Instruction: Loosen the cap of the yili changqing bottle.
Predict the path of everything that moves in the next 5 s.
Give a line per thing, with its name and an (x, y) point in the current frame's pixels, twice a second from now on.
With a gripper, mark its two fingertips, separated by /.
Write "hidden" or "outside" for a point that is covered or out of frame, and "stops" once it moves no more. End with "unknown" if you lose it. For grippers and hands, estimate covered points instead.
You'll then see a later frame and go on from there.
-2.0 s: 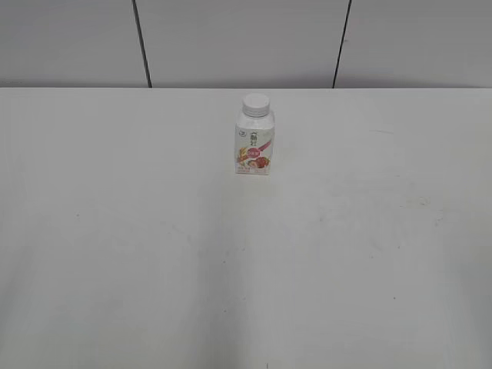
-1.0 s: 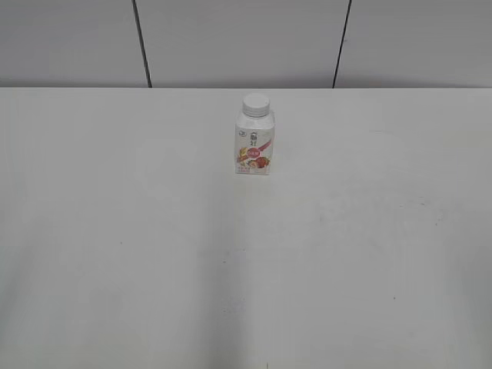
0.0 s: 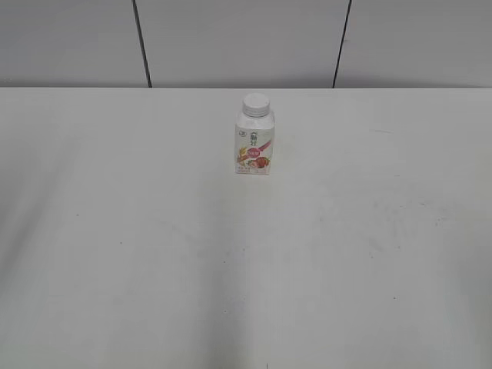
white yogurt bottle: (254, 140) (254, 140) (254, 140) (254, 140) (254, 140) (254, 140) (254, 140) (254, 140) (253, 143) (252, 149) (250, 154)
white bottle cap: (256, 105) (256, 105) (256, 105) (256, 105) (256, 105) (256, 105) (256, 105) (256, 105) (255, 108) (254, 112) (253, 117)
robot's left gripper: outside outside (25, 47)/(67, 63) (118, 83)/(143, 110) (170, 108)/(180, 133) (200, 119)/(205, 139) (238, 127)/(242, 147) (253, 125)/(258, 144) (262, 134)/(267, 152) (263, 137)/(266, 149) (259, 145)/(262, 159)

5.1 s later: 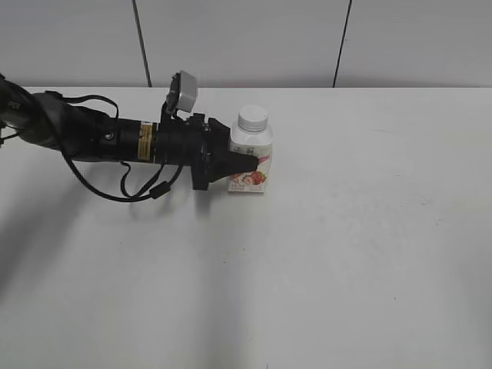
white yogurt bottle: (250, 155) (252, 178) (254, 201) (254, 214) stops
white bottle cap: (253, 118) (255, 140) (258, 163) (258, 176) (254, 177) stops
robot's left gripper: (257, 149)/(259, 164) (248, 177)/(252, 195) (261, 201)/(265, 221) (261, 206)/(265, 226) (259, 204)/(263, 229) stops
robot's right gripper: outside outside outside outside outside outside outside outside outside (474, 126)/outside (416, 127)/(463, 136)

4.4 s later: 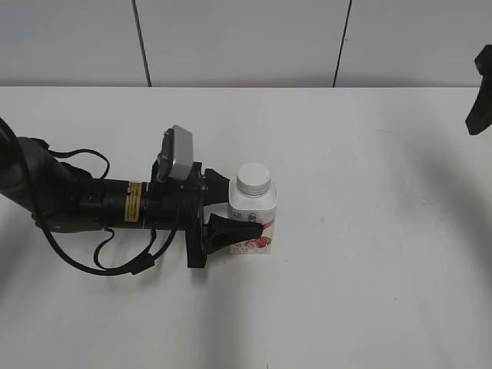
robot's right gripper: (473, 131)/outside (431, 125)/(479, 135) (308, 127)/(350, 138) (240, 144)/(281, 153) (229, 173)/(270, 179) (230, 174)/(270, 180) (232, 178)/(272, 183) (236, 179)/(269, 183) (241, 186)/(264, 176) (251, 190)/(254, 170) (258, 192)/(248, 170)

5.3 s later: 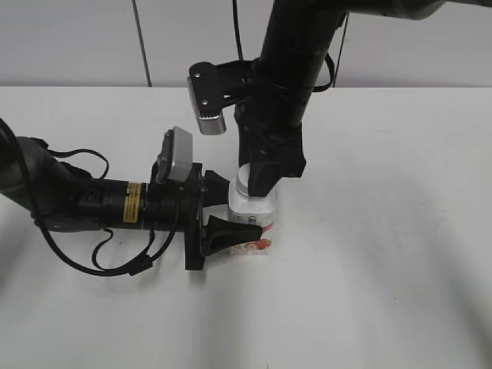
white bottle cap: (253, 179) (251, 179) (250, 169) (249, 159) (262, 147) (294, 142) (368, 174) (400, 196) (411, 208) (410, 215) (408, 215)
robot's right gripper: (257, 192)/(247, 170) (254, 192)/(244, 170) (260, 189)/(245, 167) (256, 176)/(240, 153) (254, 155)/(255, 132) (284, 140)/(301, 126) (357, 170)/(380, 165) (391, 201)/(415, 199) (400, 211)/(425, 211) (400, 211)/(427, 211) (396, 209)/(434, 211)

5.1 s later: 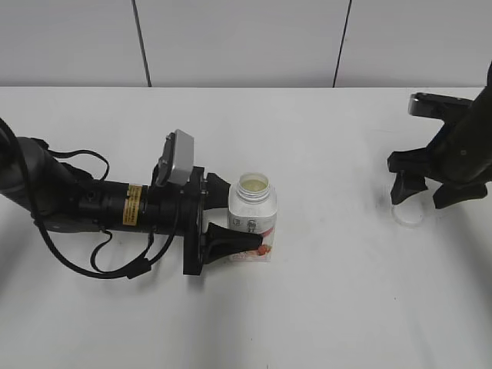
robot's left gripper: (259, 211)/(262, 240) (259, 210)/(261, 247) (262, 189)/(264, 228) (263, 187)/(261, 226) (264, 162)/(262, 203) (227, 105)/(236, 144) (82, 18)/(124, 39) (4, 91)/(53, 100) outside/(38, 111) outside/(50, 116) outside
robot's right gripper: (397, 204)/(435, 207) (404, 177)/(444, 180) (412, 156)/(452, 160) (418, 137)/(460, 141) (421, 131)/(464, 135) (429, 81)/(472, 86) (437, 84)/(481, 90) (440, 92)/(485, 97) (444, 92)/(489, 97) (453, 92)/outside outside

